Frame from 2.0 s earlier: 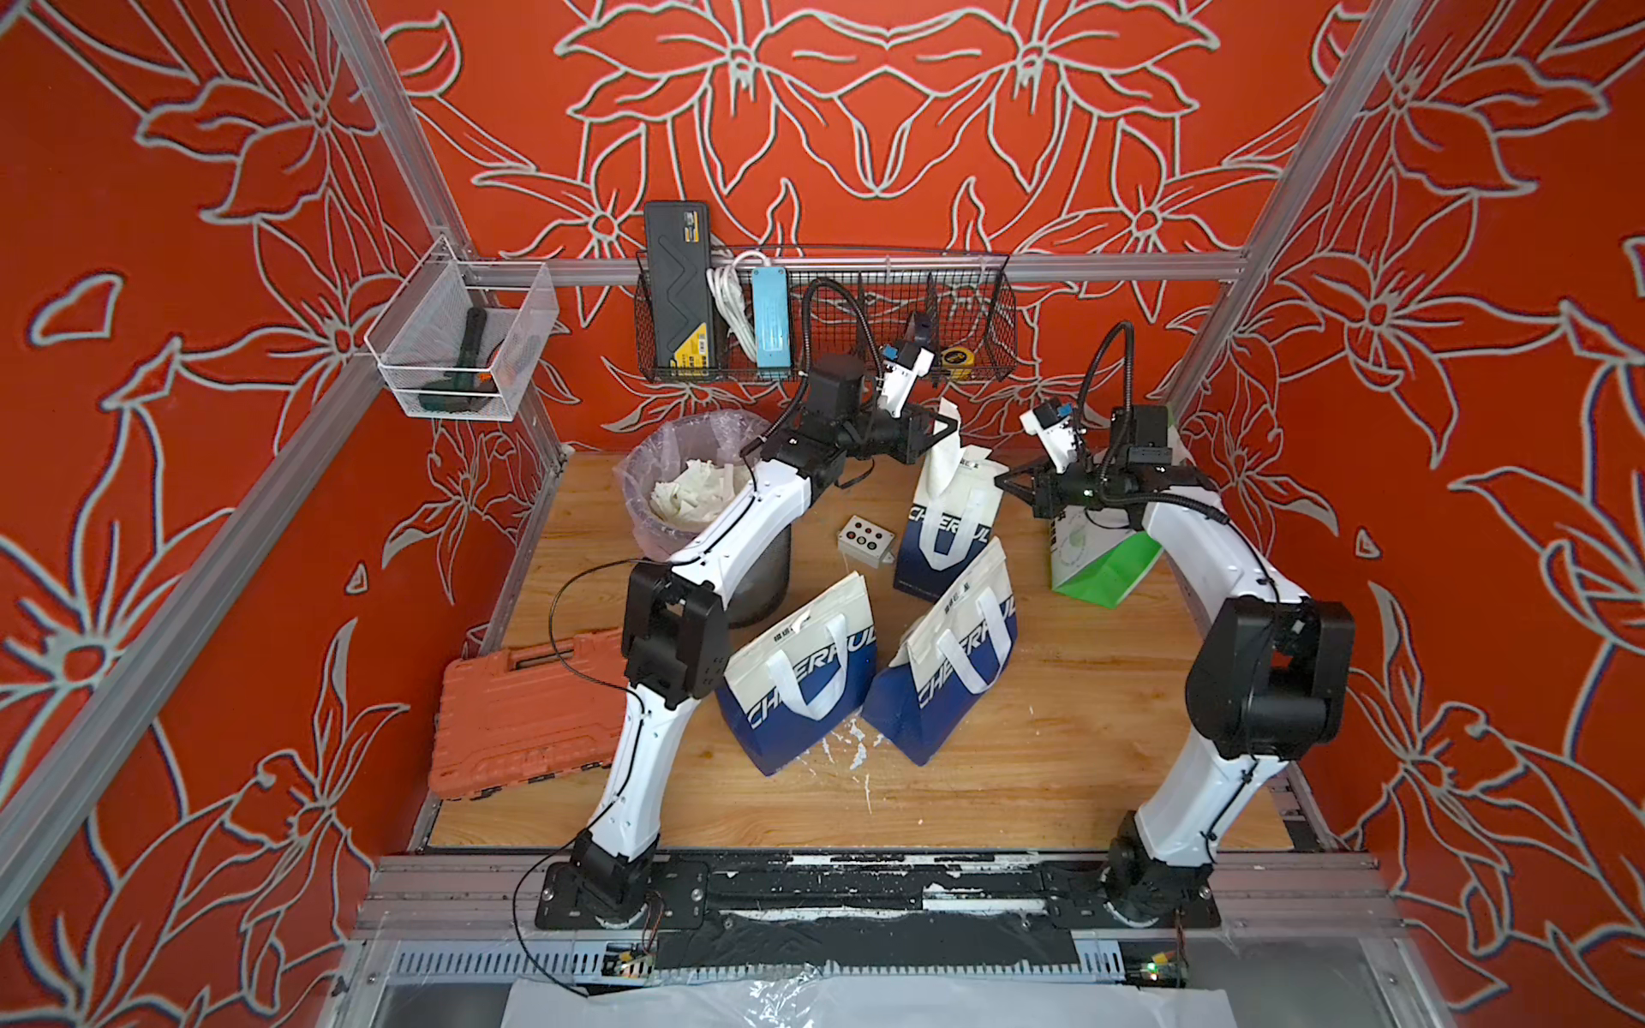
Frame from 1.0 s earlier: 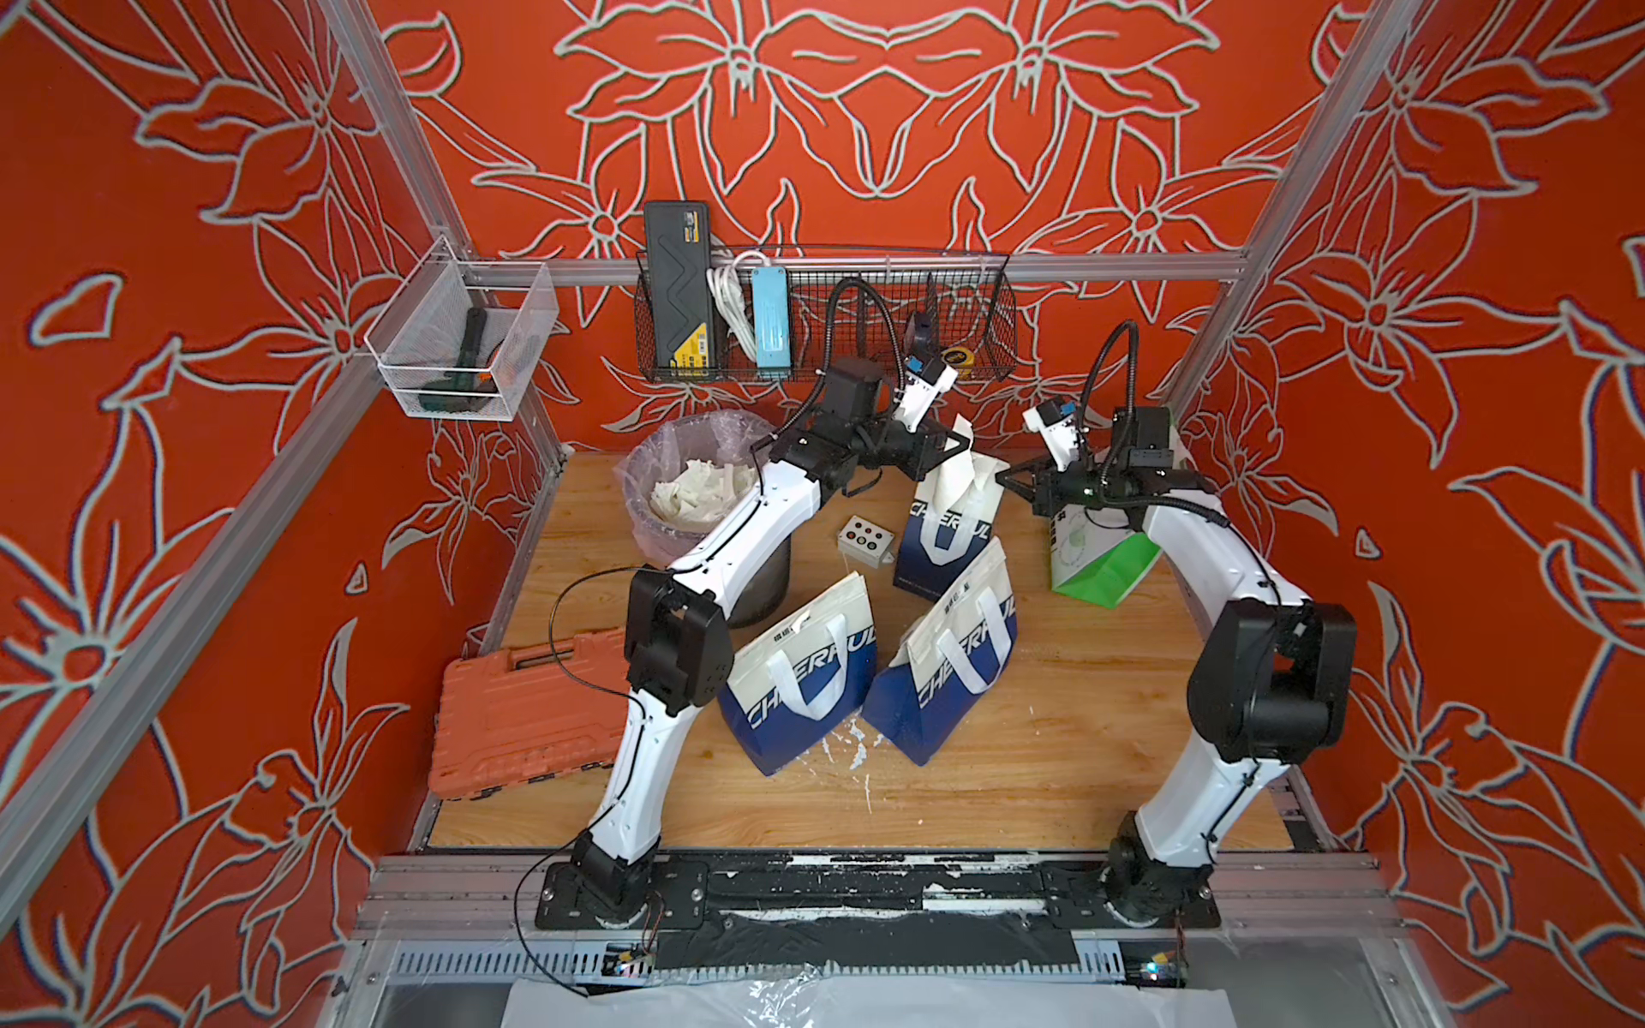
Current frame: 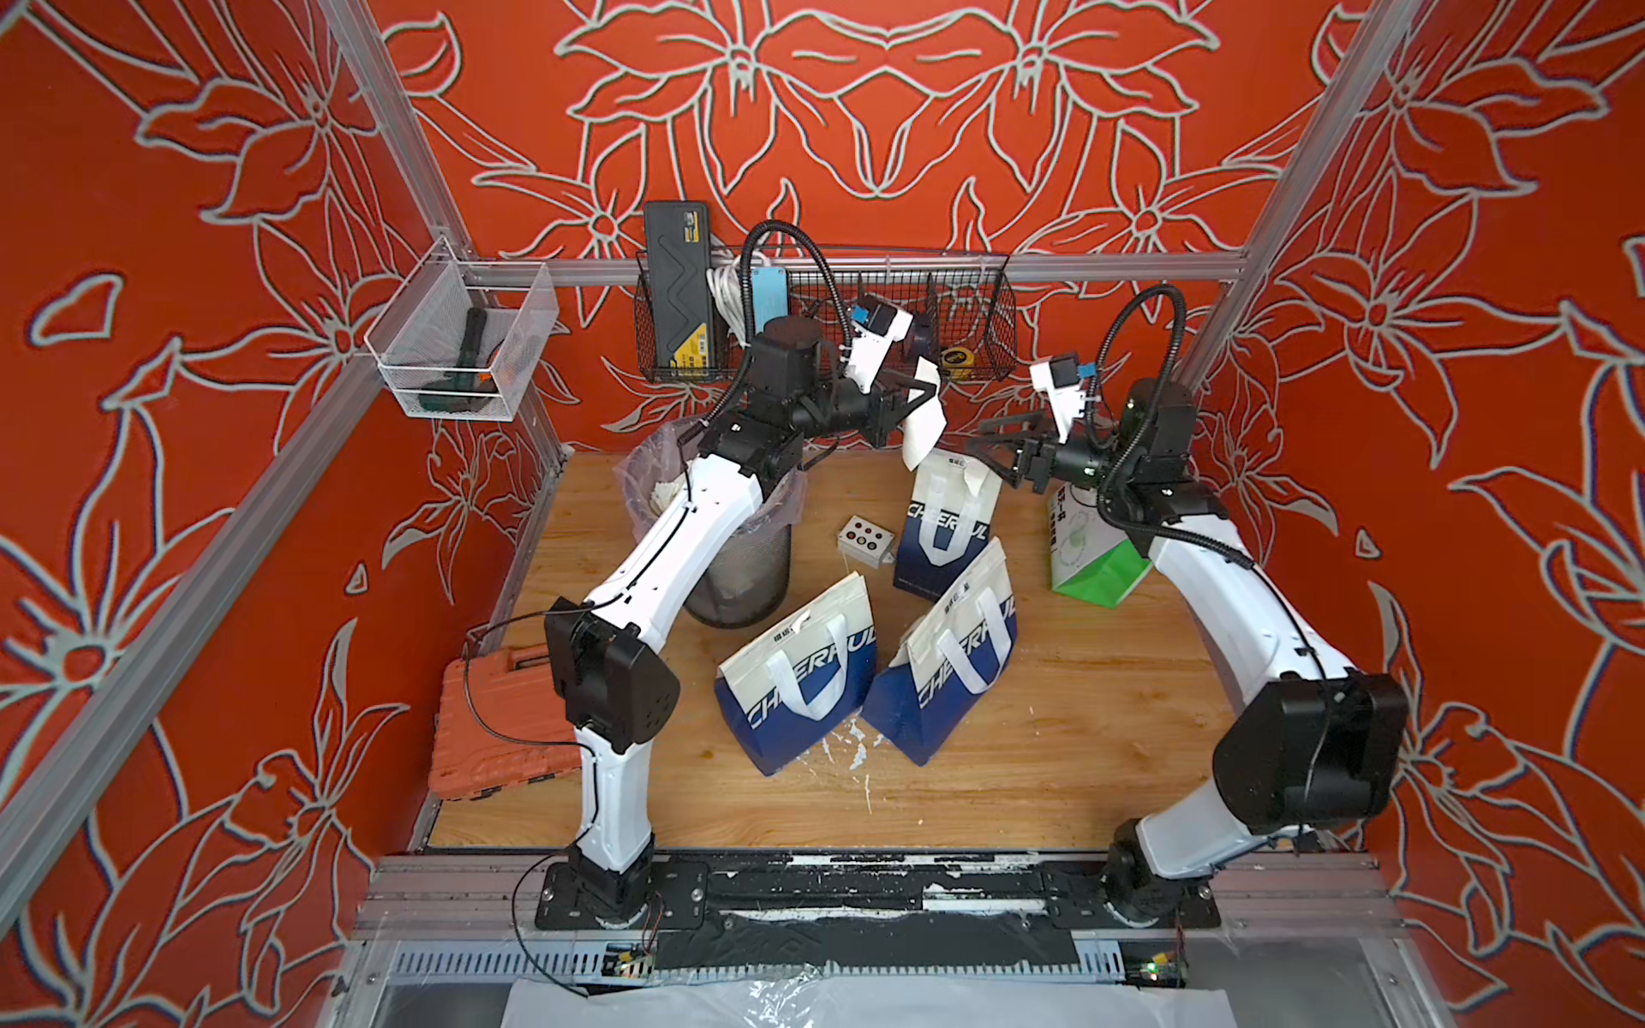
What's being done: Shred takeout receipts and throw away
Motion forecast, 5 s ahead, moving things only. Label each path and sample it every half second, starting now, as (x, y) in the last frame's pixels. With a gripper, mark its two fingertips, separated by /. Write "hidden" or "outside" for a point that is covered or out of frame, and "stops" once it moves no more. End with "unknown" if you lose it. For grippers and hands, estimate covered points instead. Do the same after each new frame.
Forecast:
white paper receipt: (923, 419) (905, 411) (889, 405) (855, 404) (774, 404) (748, 398) (730, 429) (729, 434) (728, 439) (727, 445) (704, 457)
robot's left gripper: (935, 390)/(936, 391) (916, 399)/(917, 400) (892, 395)/(893, 396) (864, 405)/(865, 406) (767, 408)/(768, 408) (750, 380)/(751, 380) (726, 395)/(727, 395) (714, 393)/(715, 393) (719, 398)/(721, 398) (711, 410)/(713, 410) (691, 426)/(693, 426)
robot's right gripper: (965, 443)/(977, 427) (893, 440)/(897, 427) (879, 431)/(880, 430) (870, 429)/(870, 427) (876, 385)/(877, 383) (778, 430)/(779, 429) (732, 457)/(744, 434) (719, 456)/(730, 429) (715, 451)/(718, 446) (731, 436)/(732, 434) (760, 378)/(761, 376)

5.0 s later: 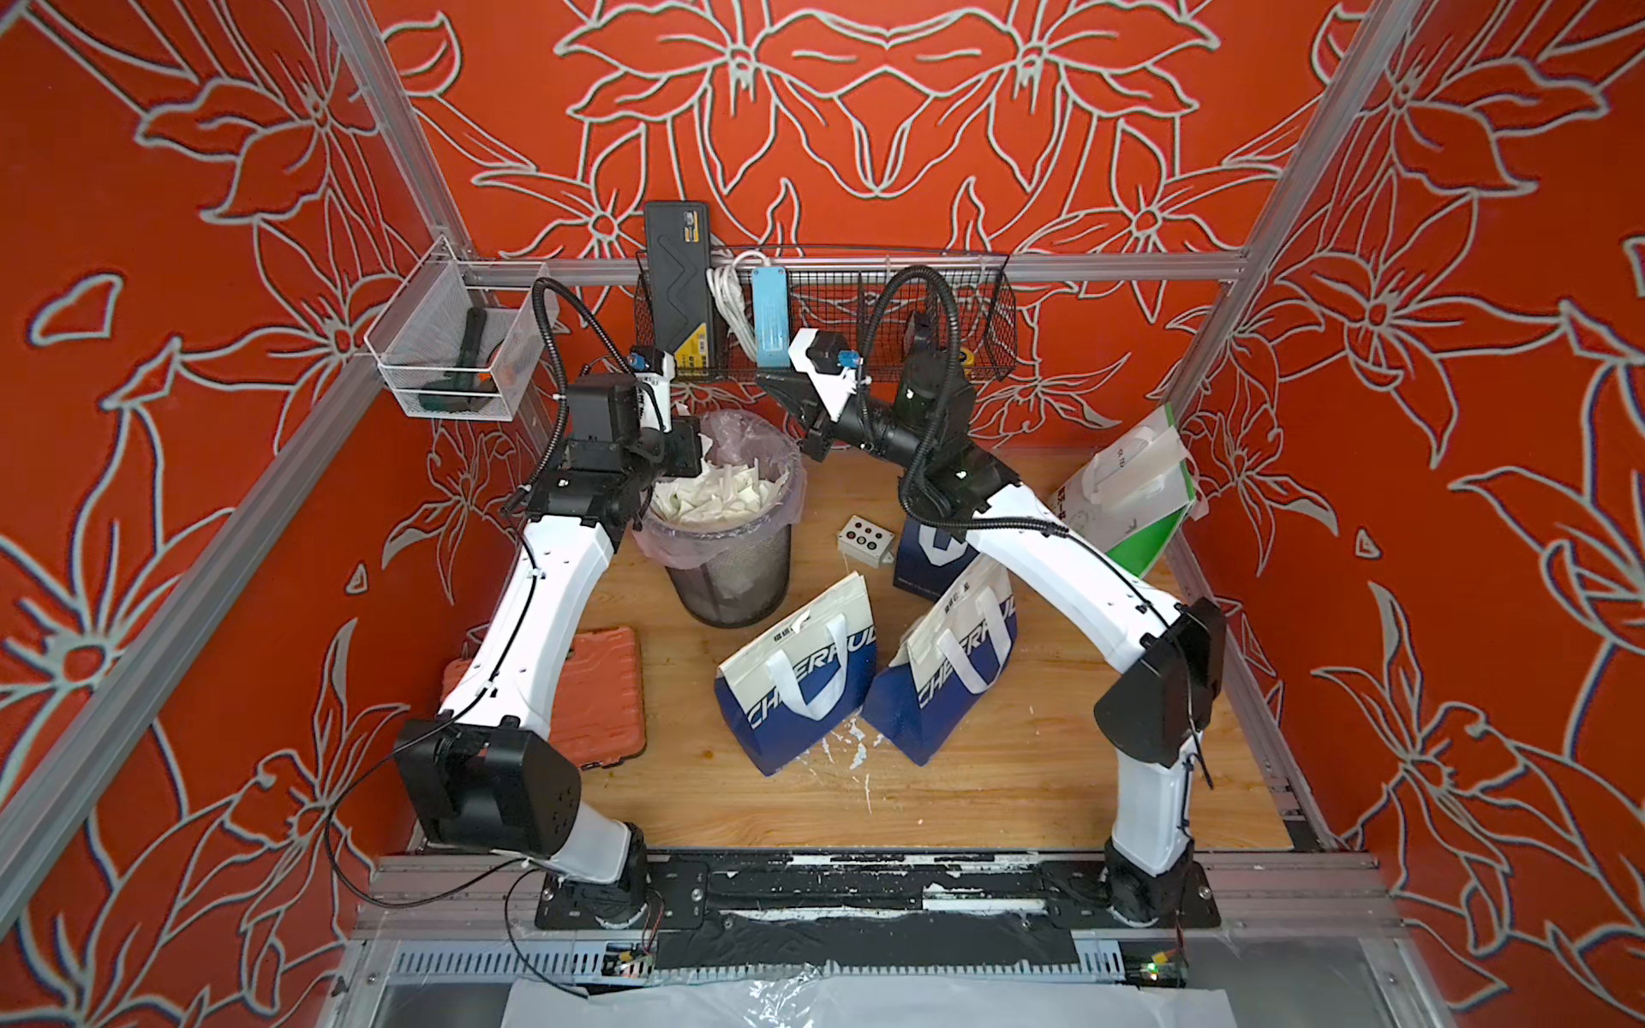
robot's left gripper: (691, 426)/(693, 426) (704, 419)/(706, 420) (720, 421)/(722, 421) (732, 429)/(733, 429) (729, 432)/(730, 432) (732, 430)/(734, 430) (723, 439)/(725, 439) (693, 444)/(695, 444) (674, 449)/(715, 452) (746, 418)/(792, 431) (895, 473)/(936, 495)
robot's right gripper: (759, 378)/(761, 376) (744, 439)/(759, 413) (720, 478)/(738, 444) (717, 456)/(724, 444) (722, 454)/(723, 452) (732, 452)/(732, 450) (736, 453)/(736, 452) (735, 467)/(746, 441) (744, 459)/(760, 428) (931, 409)/(963, 387) (1011, 494)/(1039, 483)

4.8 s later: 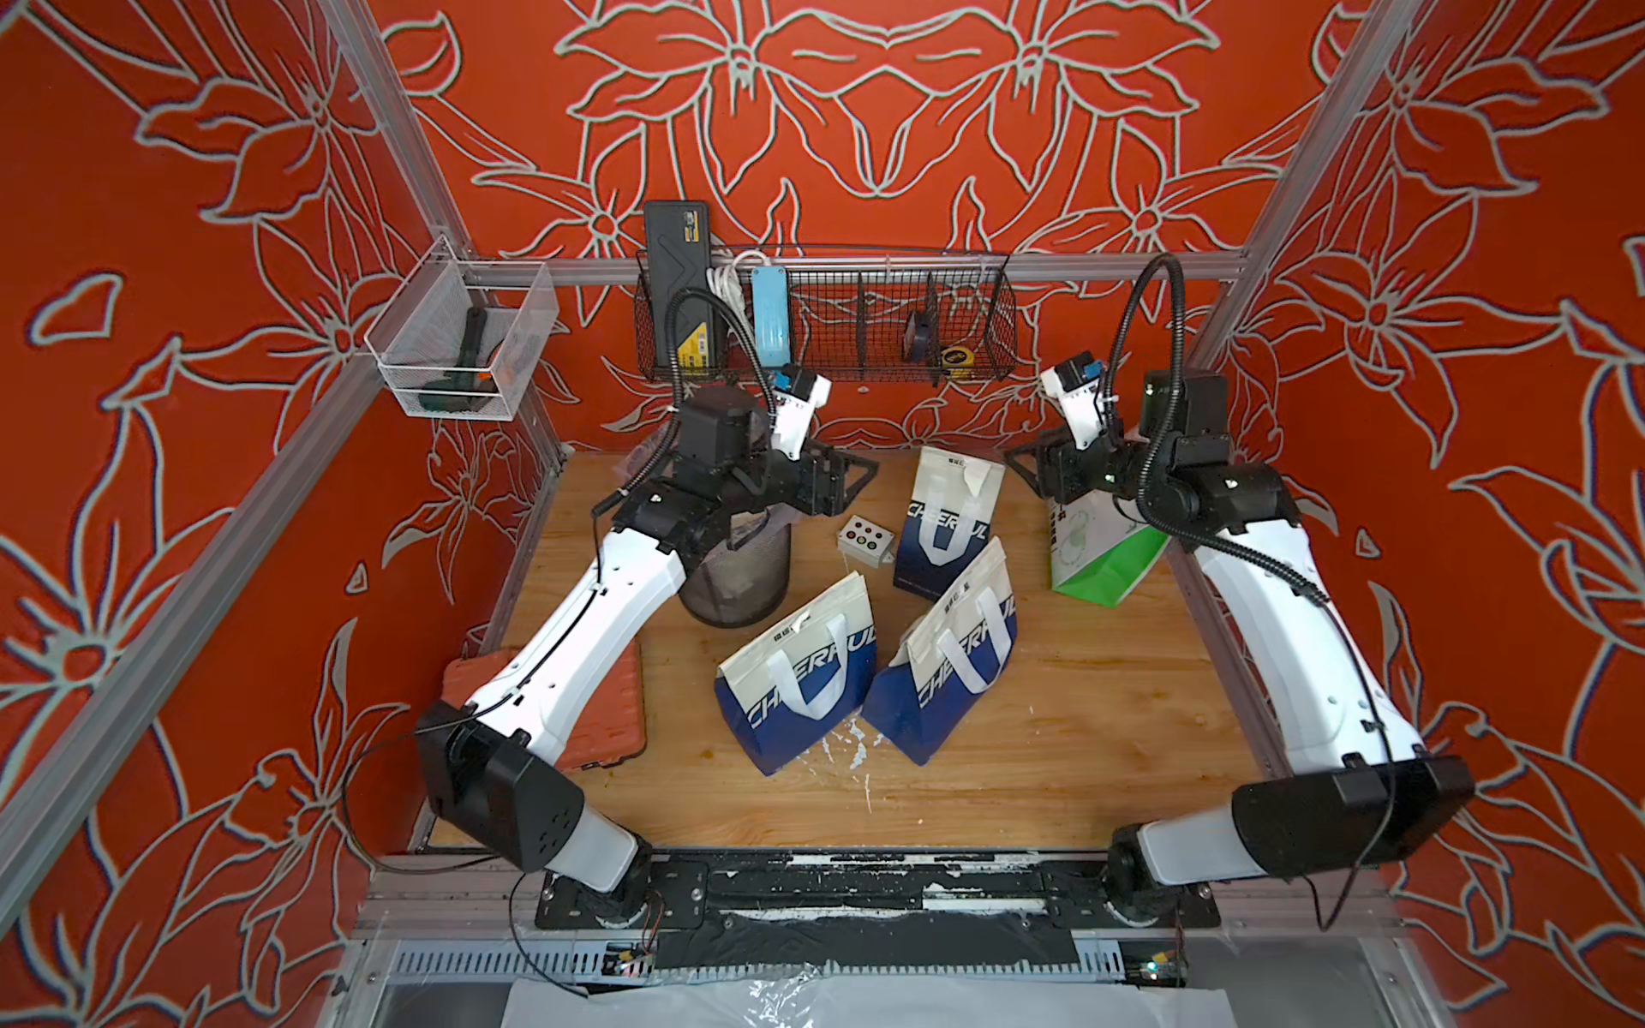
robot's left gripper: (835, 452)/(876, 468) (931, 480)/(973, 509) (944, 465)/(983, 504) (949, 461)/(980, 497) (958, 460)/(971, 476) (962, 463)/(963, 464) (927, 430)/(928, 431) (798, 391)/(799, 391) (714, 450)/(744, 457) (718, 441)/(766, 451) (860, 446)/(901, 466)
robot's right gripper: (1003, 456)/(1034, 440) (999, 494)/(1024, 485) (984, 484)/(995, 479) (984, 481)/(986, 480) (984, 485)/(985, 485) (986, 487)/(987, 486) (992, 490)/(994, 489) (985, 482)/(1014, 464) (991, 451)/(1022, 434) (999, 449)/(1038, 433) (1127, 474)/(1185, 474)

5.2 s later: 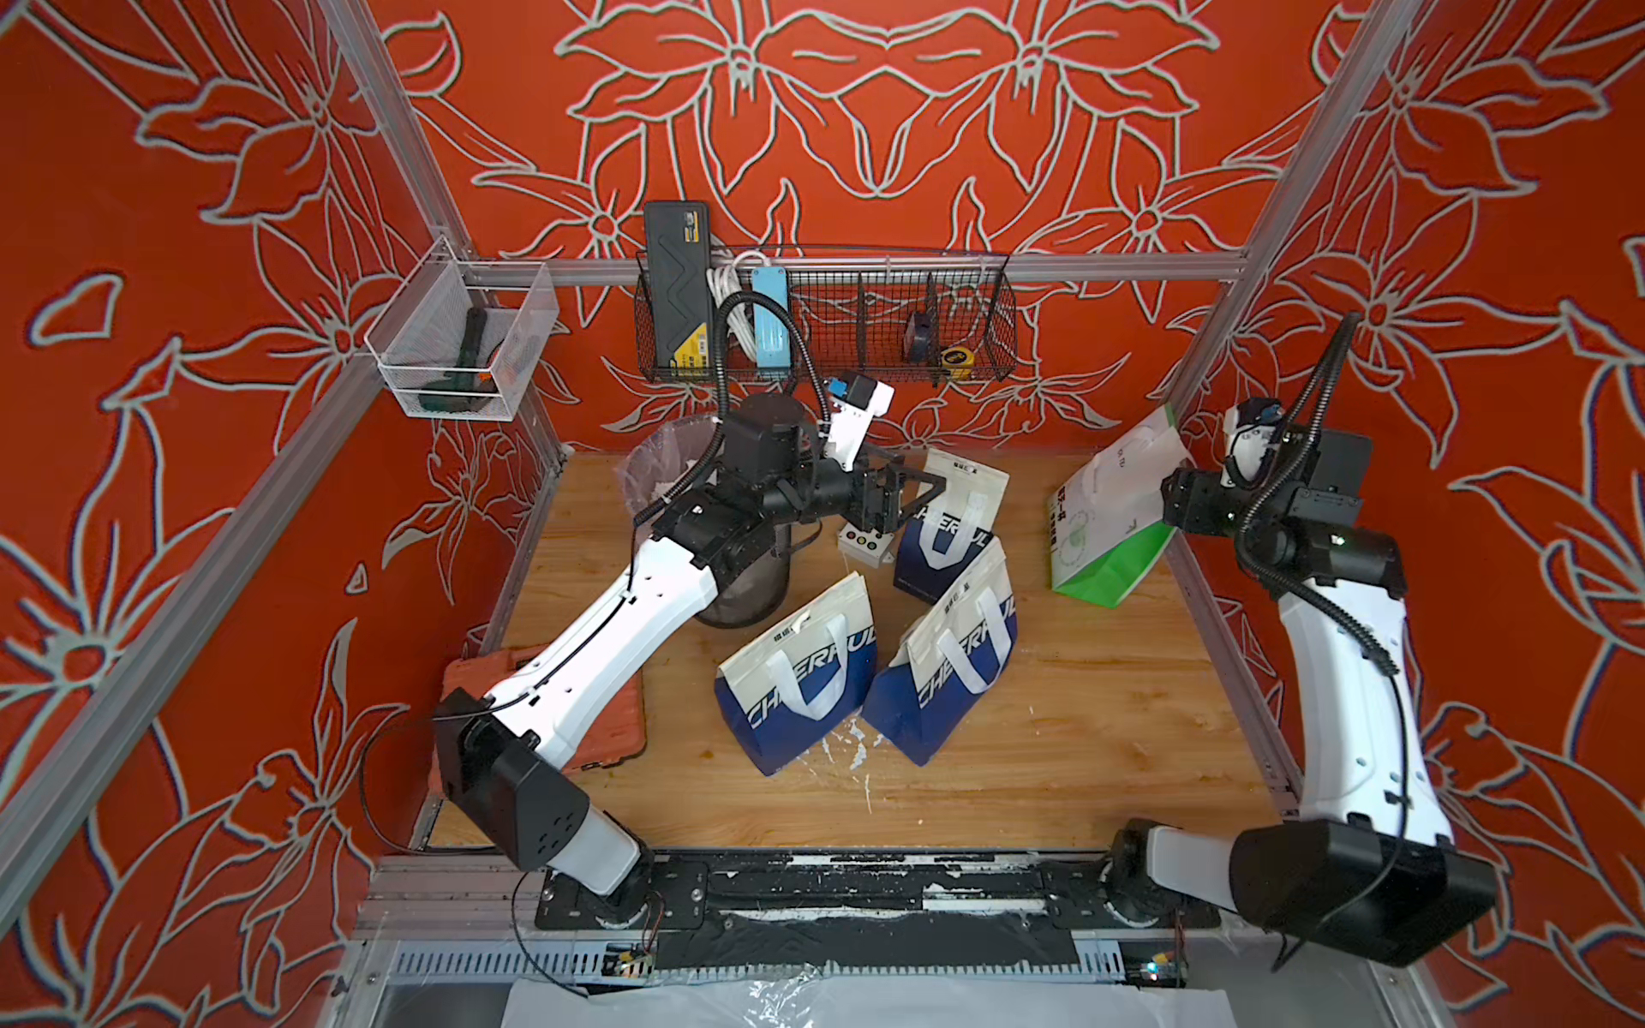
white paper receipt: (1113, 473) (1113, 473) (1095, 471) (1065, 484) (1042, 501) (1034, 511) (1029, 517) stops
green and white takeout bag: (1121, 511) (1120, 511) (1108, 513) (1087, 528) (1066, 549) (1054, 562) stops
robot's left gripper: (906, 462)/(943, 484) (941, 488)/(975, 512) (952, 494)/(985, 517) (1014, 495)/(1040, 531) (1029, 499)/(1052, 539) (1030, 499)/(1053, 536) (1032, 493)/(1057, 527) (1032, 495)/(1047, 514) (1040, 501)/(1042, 503) (1038, 496)/(1040, 498) (1038, 482)/(1039, 484)
robot's right gripper: (1164, 484)/(1224, 490) (1152, 494)/(1194, 501) (1154, 496)/(1157, 496) (1133, 525)/(1135, 525) (1097, 543)/(1099, 543) (1076, 553)/(1078, 552) (1065, 556)/(1067, 556) (1061, 559)/(1063, 558) (1059, 562)/(1061, 561) (1075, 560)/(1077, 560) (1080, 558)/(1082, 557)

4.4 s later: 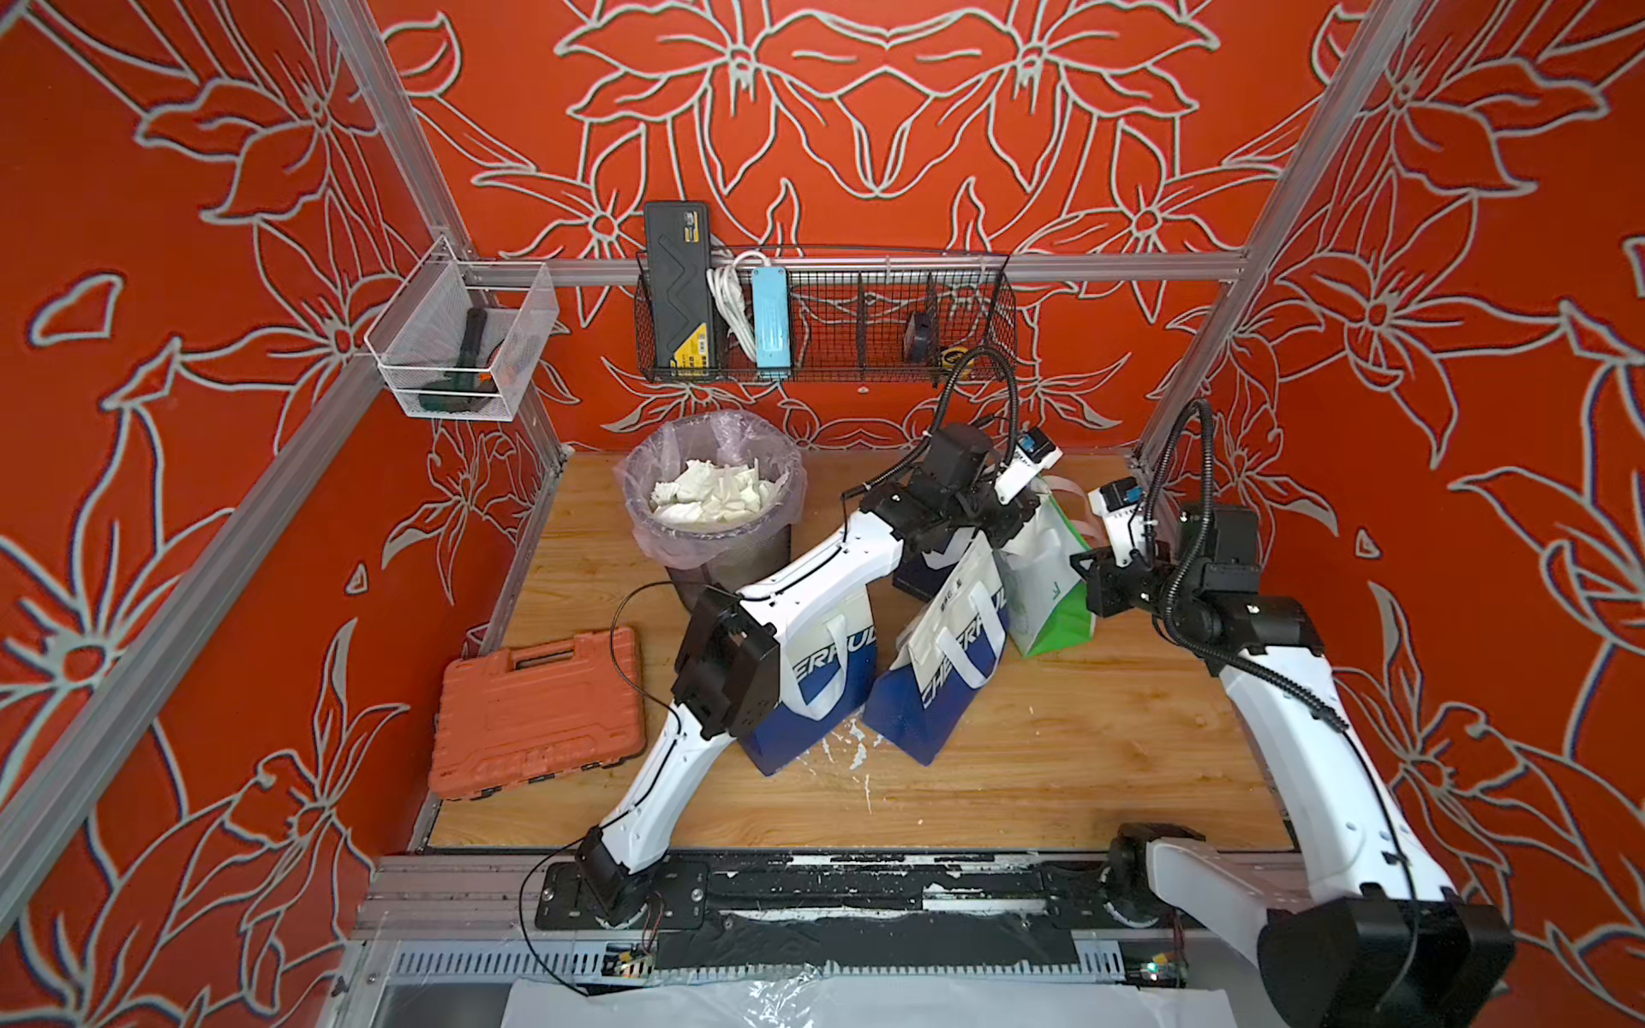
white paper receipt: (1020, 527) (1020, 521) (1020, 516) (1019, 500) (1014, 443) (951, 421) (872, 424) (830, 428) (797, 429) (781, 430) (775, 432)
green and white takeout bag: (1046, 571) (1046, 566) (1046, 561) (1046, 555) (1046, 542) (1046, 523) (1054, 516) stops
robot's left gripper: (1039, 498)/(1040, 499) (1038, 483)/(1039, 484) (1034, 475)/(1035, 477) (1024, 445)/(1025, 446) (1019, 392)/(1021, 393) (958, 364)/(959, 365) (872, 390)/(873, 391) (791, 396)/(792, 397) (781, 397)/(782, 398) (776, 398)/(777, 399) (761, 409)/(762, 410)
robot's right gripper: (1072, 561)/(1075, 560) (1080, 558)/(1082, 558) (1083, 554)/(1085, 554) (1088, 556)/(1090, 555) (1092, 549)/(1095, 549) (1060, 523)/(1092, 518) (1026, 467)/(1065, 450) (858, 443)/(875, 417) (776, 453)/(785, 428) (771, 434)/(772, 430) (765, 447)/(765, 445)

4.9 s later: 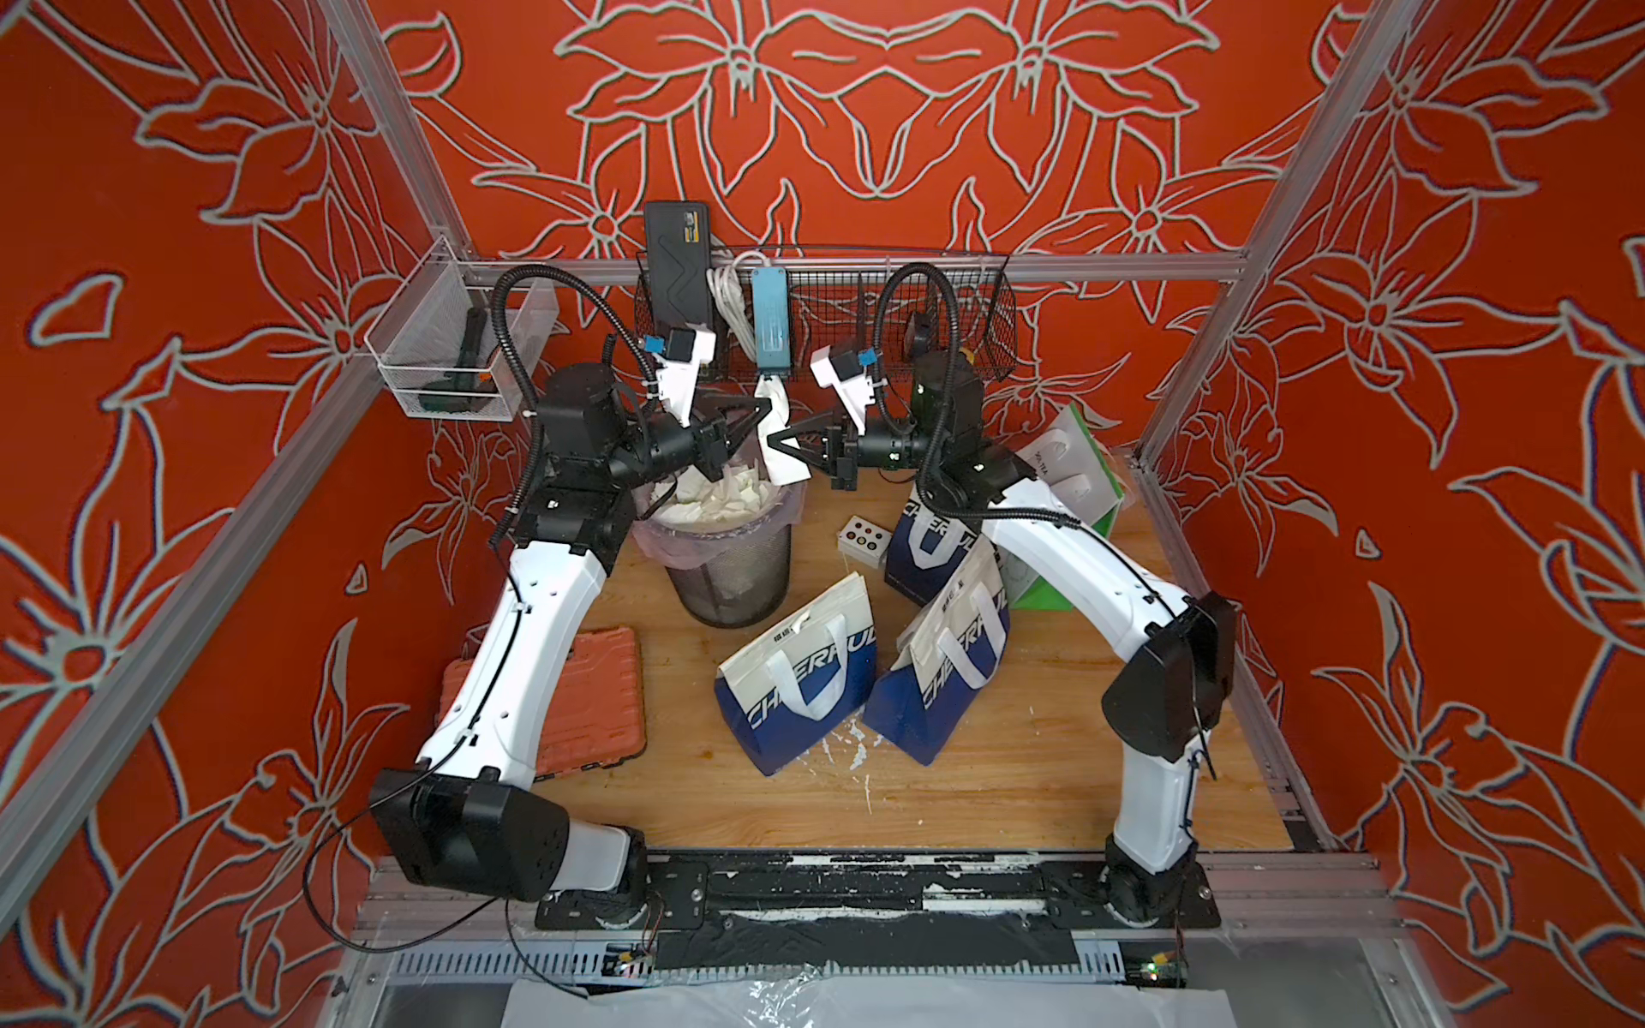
white paper receipt: (776, 432) (769, 432) (763, 432) (756, 432) (745, 425) (744, 426) (745, 429) (748, 450) (756, 439) (750, 415) (751, 430)
robot's left gripper: (766, 403)/(767, 404) (720, 428)/(721, 428) (715, 437)/(717, 438) (721, 448)/(737, 455) (731, 436)/(752, 456) (744, 433)/(752, 443) (745, 435)/(746, 436) (711, 424)/(712, 425) (705, 428)/(726, 443) (755, 441)/(781, 470) (741, 418)/(771, 445)
robot's right gripper: (767, 440)/(768, 439) (758, 443)/(759, 441) (756, 421)/(757, 419) (741, 411)/(743, 410) (734, 400)/(735, 400) (727, 402)/(728, 402) (730, 412)/(731, 411) (750, 445)/(751, 444) (758, 435)/(760, 434) (746, 408)/(747, 408) (758, 418)/(760, 418)

